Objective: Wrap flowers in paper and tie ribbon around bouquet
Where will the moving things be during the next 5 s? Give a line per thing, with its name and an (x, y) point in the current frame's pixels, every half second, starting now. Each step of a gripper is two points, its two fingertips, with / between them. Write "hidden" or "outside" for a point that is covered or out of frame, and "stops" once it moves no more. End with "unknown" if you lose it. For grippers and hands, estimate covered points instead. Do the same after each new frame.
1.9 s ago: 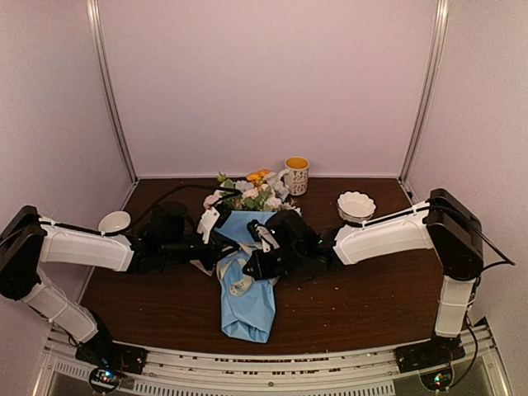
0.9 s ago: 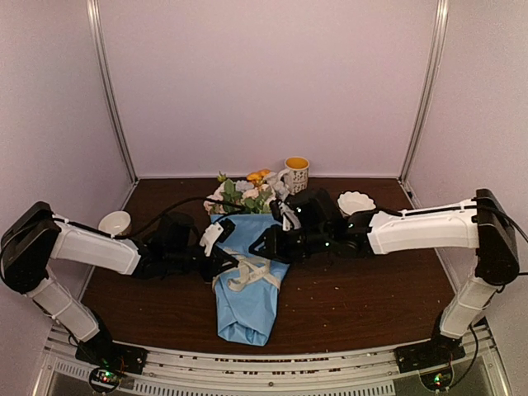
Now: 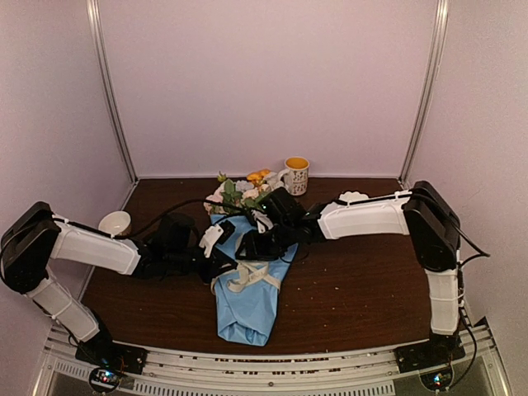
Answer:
cream printed ribbon: (247, 272) (245, 274) (246, 271) (245, 271) (244, 275) (243, 276) (242, 278) (239, 280) (237, 280) stops
robot's left gripper: (236, 264)/(236, 265) (235, 264)/(236, 264) (234, 263)/(235, 263) (232, 267)/(232, 267) (230, 267)/(231, 268) (229, 270)/(229, 270) (225, 272)/(226, 272) (225, 274)/(225, 275) (222, 272)/(225, 276) (214, 256)/(219, 261) (214, 268)/(216, 269)
robot's right gripper: (237, 256)/(249, 257) (235, 251)/(235, 251) (237, 240)/(244, 241) (232, 232)/(243, 235) (226, 250)/(237, 252) (224, 251)/(231, 253) (225, 257)/(234, 259) (219, 262)/(227, 265) (222, 263)/(230, 265) stops

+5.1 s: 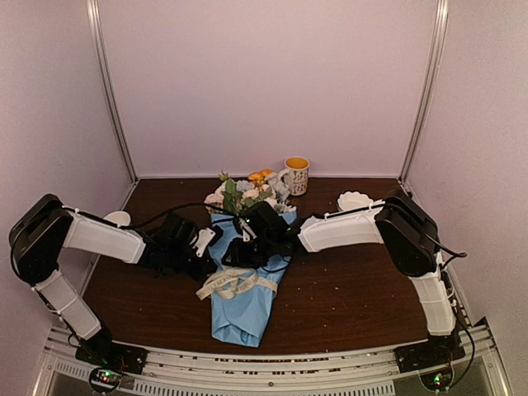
cream printed ribbon: (234, 281) (233, 283) (232, 285) (231, 285) (233, 284) (234, 283) (236, 282) (239, 280) (244, 277) stops
robot's left gripper: (215, 267)/(216, 268) (215, 268)/(216, 269) (198, 254)/(208, 256) (188, 255)/(199, 256) (203, 248)/(215, 252) (214, 254)/(220, 256) (219, 254)/(219, 254) (217, 256)/(217, 256) (212, 254)/(219, 257) (217, 235)/(227, 246) (240, 259)/(242, 261)
robot's right gripper: (223, 262)/(232, 263) (221, 266)/(234, 264) (226, 272)/(233, 269) (226, 271)/(230, 270) (229, 269)/(229, 269) (225, 262)/(225, 262) (232, 259)/(233, 259) (245, 245)/(245, 245) (260, 247)/(260, 247) stops

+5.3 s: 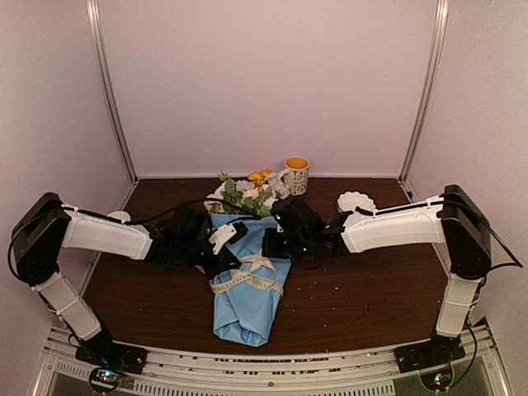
flower bouquet in blue paper: (250, 253) (250, 253) (250, 253) (250, 253) (250, 253) (250, 253) (250, 253) (250, 253) (251, 250) (255, 240) (255, 242)
cream printed ribbon: (247, 275) (248, 274) (244, 272) (242, 272) (242, 272) (242, 271) (239, 269) (237, 266) (246, 267) (261, 271) (261, 278)
robot's left gripper: (239, 264)/(240, 265) (234, 263)/(239, 271) (183, 230)/(201, 235) (169, 238)/(191, 241) (187, 246)/(187, 246) (170, 244)/(170, 244) (168, 213)/(169, 213) (177, 198)/(178, 198) (109, 213)/(109, 213) (89, 246)/(89, 245) (79, 261)/(80, 260)
robot's right gripper: (265, 245)/(265, 245) (282, 243)/(282, 243) (280, 231)/(280, 231) (273, 230)/(273, 230) (275, 230)/(275, 230) (303, 216)/(303, 216) (280, 198)/(280, 198) (263, 176)/(263, 176) (385, 207)/(385, 207) (459, 265)/(459, 265) (459, 272)/(459, 272)

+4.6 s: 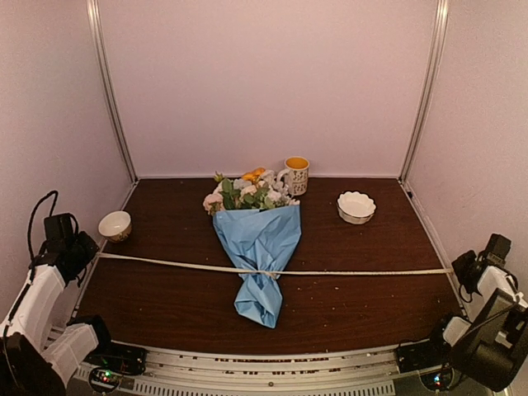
cream printed ribbon: (263, 272) (261, 278) (260, 283) (268, 280) (269, 279) (262, 278) (256, 277) (255, 275) (255, 272) (259, 272) (261, 275)
robot's left gripper: (86, 248)/(86, 248) (79, 261)/(79, 261) (79, 261)/(79, 261) (155, 244)/(170, 243) (257, 170)/(269, 205) (295, 187)/(295, 188) (286, 159)/(286, 159) (294, 150)/(294, 151) (292, 140)/(293, 140) (273, 130)/(273, 130) (285, 138)/(285, 139)
robot's right gripper: (459, 267)/(459, 267) (459, 272)/(459, 272) (460, 272)/(460, 272) (408, 176)/(408, 176) (309, 119)/(309, 119) (295, 122)/(295, 122) (275, 252)/(300, 234) (258, 266)/(285, 255) (266, 272)/(293, 261) (278, 275)/(305, 259) (277, 207)/(289, 201)

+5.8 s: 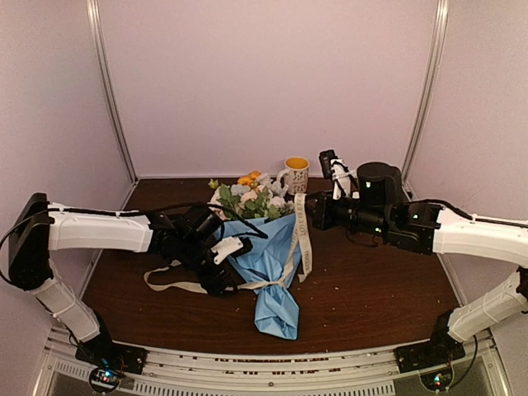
cream printed ribbon: (265, 280) (264, 281) (264, 282) (276, 280) (281, 279) stops
robot's left gripper: (225, 272)/(236, 292) (235, 291)/(237, 294) (217, 288)/(217, 288) (222, 289)/(222, 289) (238, 283)/(238, 283) (272, 274)/(272, 274) (272, 259)/(272, 259) (273, 266)/(274, 267) stops
robot's right gripper: (299, 200)/(299, 200) (299, 203)/(299, 202) (359, 238)/(359, 238) (382, 257)/(382, 257) (382, 268)/(398, 276) (365, 240)/(399, 239) (287, 257)/(301, 248) (269, 251)/(275, 248) (265, 256)/(269, 254) (266, 253)/(272, 253) (264, 257)/(268, 258)

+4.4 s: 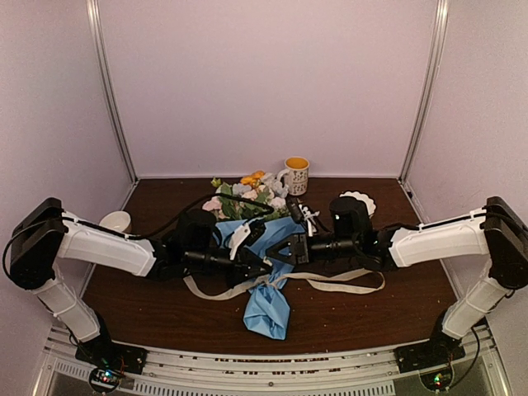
cream printed ribbon: (280, 281) (280, 281) (280, 281) (279, 281) (276, 281) (274, 280) (273, 279) stops
robot's left gripper: (271, 269)/(271, 269) (271, 268)/(271, 269) (267, 268)/(269, 273) (260, 271)/(260, 271) (271, 265)/(272, 266) (268, 255)/(270, 259) (272, 253)/(272, 254) (276, 253)/(276, 253) (276, 251)/(276, 251) (275, 251)/(276, 252) (253, 247)/(260, 260)
robot's right gripper: (266, 253)/(272, 253) (264, 257)/(268, 258) (266, 261)/(266, 261) (269, 264)/(269, 264) (272, 271)/(277, 268) (276, 271)/(282, 266) (271, 267)/(277, 263) (268, 266)/(273, 263) (266, 269)/(275, 266) (261, 268)/(262, 268) (263, 271)/(263, 271)

